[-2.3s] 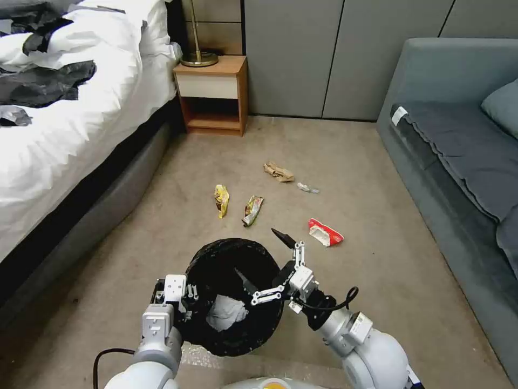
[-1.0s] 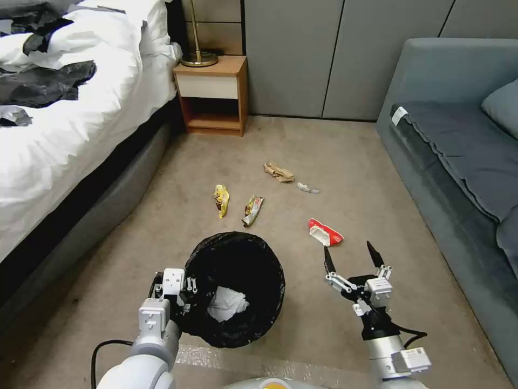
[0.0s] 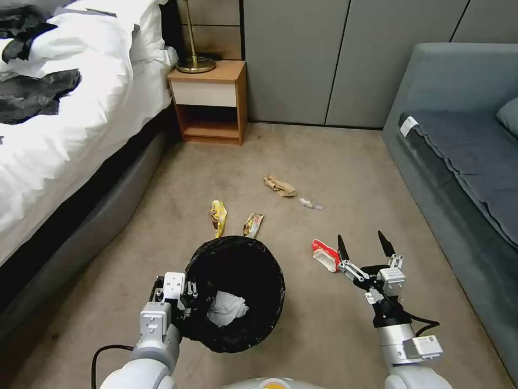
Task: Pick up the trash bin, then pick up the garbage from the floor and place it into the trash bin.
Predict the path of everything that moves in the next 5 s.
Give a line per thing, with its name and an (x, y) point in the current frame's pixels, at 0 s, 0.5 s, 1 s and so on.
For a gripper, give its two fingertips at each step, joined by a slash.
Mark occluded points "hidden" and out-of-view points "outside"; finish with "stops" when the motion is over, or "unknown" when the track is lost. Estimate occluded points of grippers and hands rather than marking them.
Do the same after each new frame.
red and white wrapper: (328, 256) (329, 262) (330, 268) (330, 268) (330, 268) (330, 268) (331, 268) (332, 266) (326, 238) (305, 220) (245, 260)
robot's right gripper: (379, 233)/(340, 238) (380, 232)/(341, 238) (362, 231)/(328, 242) (336, 240)/(312, 257) (337, 250)/(316, 265) (340, 258)/(320, 272) (334, 262)/(324, 269) (331, 264)/(331, 264) (333, 257)/(333, 257) (305, 213)/(305, 213) (247, 271)/(247, 271)

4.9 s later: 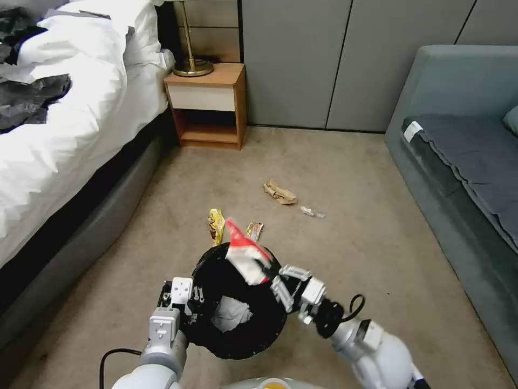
black-lined trash bin: (236, 301) (239, 301) (238, 301) (235, 297) (231, 292) stops
red and white wrapper: (248, 255) (236, 281) (244, 297) (242, 298) (238, 296) stops
crumpled brown paper: (280, 193) (280, 193) (280, 193) (280, 193) (280, 193) (280, 193) (280, 193) (280, 193) (289, 194) (320, 199) (364, 211)
robot's left gripper: (196, 274)/(197, 274) (198, 274)/(198, 274) (198, 274)/(198, 274) (197, 272)/(198, 272) (190, 266)/(190, 266) stops
robot's right gripper: (253, 262)/(253, 262) (243, 282)/(240, 287) (252, 273)/(235, 302) (267, 252)/(240, 292) (356, 212)/(312, 225) (359, 239)/(317, 248) (354, 241)/(313, 251) (357, 239)/(315, 249) stops

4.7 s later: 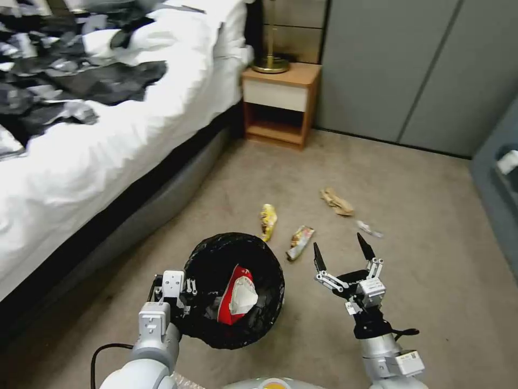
black-lined trash bin: (231, 291) (231, 292) (232, 293) (233, 294) (233, 297) stops
red and white wrapper: (237, 296) (237, 297) (238, 298) (238, 299) (238, 302) stops
small white plastic bottle: hidden (297, 294) (315, 297) (316, 297) (316, 297) (316, 297) (316, 297) (317, 297) (319, 294) (315, 255) (280, 246)
crumpled brown paper: (337, 203) (383, 218) (411, 230) stops
robot's right gripper: (357, 235)/(316, 245) (360, 234)/(318, 243) (363, 231)/(321, 240) (357, 222)/(319, 233) (332, 256)/(304, 267) (327, 280)/(304, 293) (323, 290)/(302, 304) (323, 292)/(307, 301) (321, 293)/(312, 298) (318, 249)/(307, 254) (279, 230)/(269, 246)

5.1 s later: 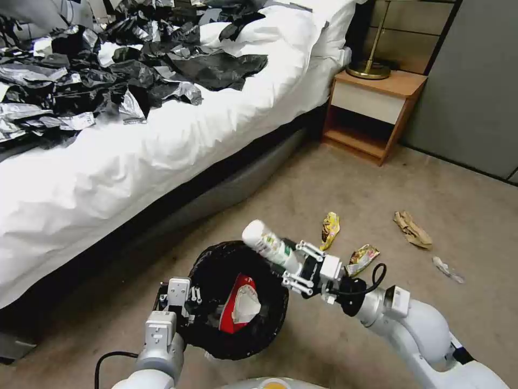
small white plastic bottle: (271, 246) (257, 271) (253, 288) (250, 301) (251, 301) (252, 296) (253, 293) stops
crumpled brown paper: (413, 230) (413, 230) (413, 230) (413, 230) (413, 230) (413, 230) (406, 227) (395, 223) (369, 213) (335, 202) (325, 199)
robot's right gripper: (272, 238)/(263, 256) (264, 255)/(256, 273) (247, 265)/(235, 291) (254, 258)/(234, 296) (293, 200)/(261, 234) (372, 209)/(327, 221) (384, 236)/(341, 244) (382, 235)/(340, 244) (382, 232)/(340, 241) stops

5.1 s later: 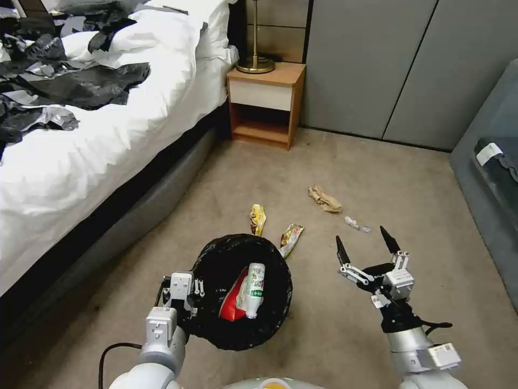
crumpled brown paper: (325, 199) (327, 212) (332, 234) (337, 255) (339, 260) stops
robot's right gripper: (380, 229)/(338, 238) (381, 226)/(339, 235) (380, 223)/(339, 232) (379, 222)/(337, 232) (388, 211)/(345, 220) (384, 195)/(345, 201) (373, 223)/(340, 227) (360, 231)/(331, 236) (346, 238)/(321, 245) (348, 253)/(325, 260) (342, 257)/(330, 260)

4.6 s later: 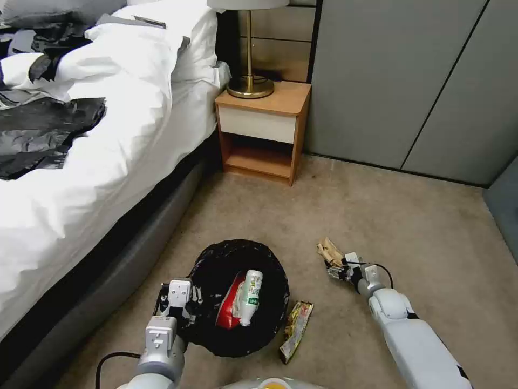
crumpled brown paper: (339, 260) (340, 259) (342, 259) (342, 259) (341, 259) (341, 259) (341, 259) (340, 259) (341, 258) (341, 254) (340, 244)
robot's right gripper: (347, 255)/(326, 262) (341, 256)/(333, 258) (340, 255)/(340, 255) (342, 253)/(342, 253) (342, 234)/(342, 234) (342, 242)/(340, 243) (345, 246)/(330, 250) (345, 256)/(321, 262) (351, 261)/(327, 267) (346, 256)/(335, 258) (341, 259)/(341, 259)

